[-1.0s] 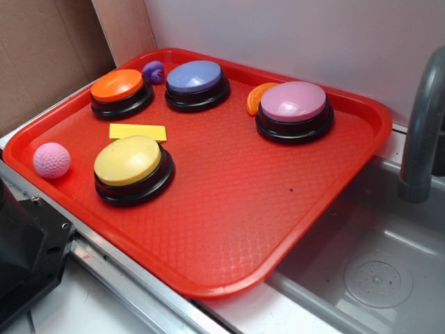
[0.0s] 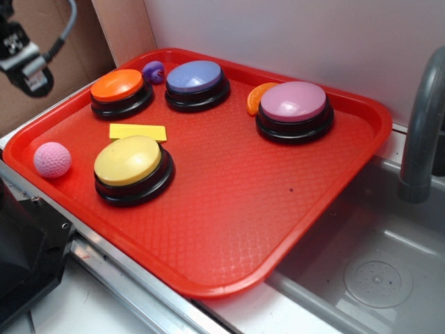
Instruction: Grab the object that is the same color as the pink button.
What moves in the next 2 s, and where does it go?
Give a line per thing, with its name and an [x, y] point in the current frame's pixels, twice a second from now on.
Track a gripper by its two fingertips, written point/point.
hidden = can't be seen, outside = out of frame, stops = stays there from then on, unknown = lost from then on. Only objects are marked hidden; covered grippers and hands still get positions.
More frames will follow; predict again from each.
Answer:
robot's right gripper: [22, 62]/[47, 78] [21, 121]/[42, 139] [21, 142]/[45, 162] [43, 144]/[67, 163] [53, 152]/[68, 162]

